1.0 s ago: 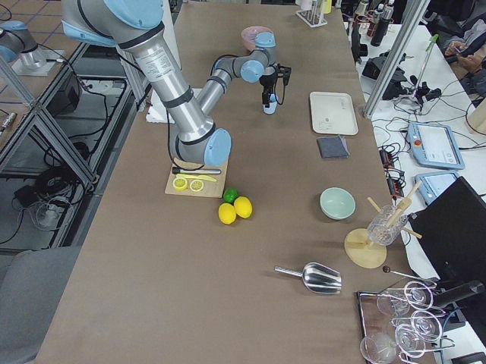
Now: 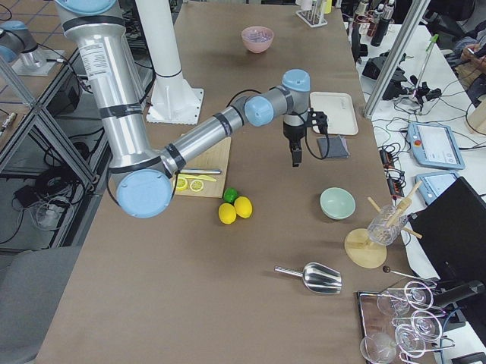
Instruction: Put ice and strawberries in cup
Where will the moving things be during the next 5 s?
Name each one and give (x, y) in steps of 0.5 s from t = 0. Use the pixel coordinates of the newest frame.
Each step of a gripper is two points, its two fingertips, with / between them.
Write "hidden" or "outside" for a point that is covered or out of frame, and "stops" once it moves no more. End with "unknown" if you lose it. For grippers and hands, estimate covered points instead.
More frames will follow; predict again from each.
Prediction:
robot's right gripper: (291, 154)/(295, 172) (271, 204)/(272, 226) (254, 228)/(251, 252) (245, 230)/(239, 255) (244, 229)/(238, 254) (244, 227)/(239, 252) stops

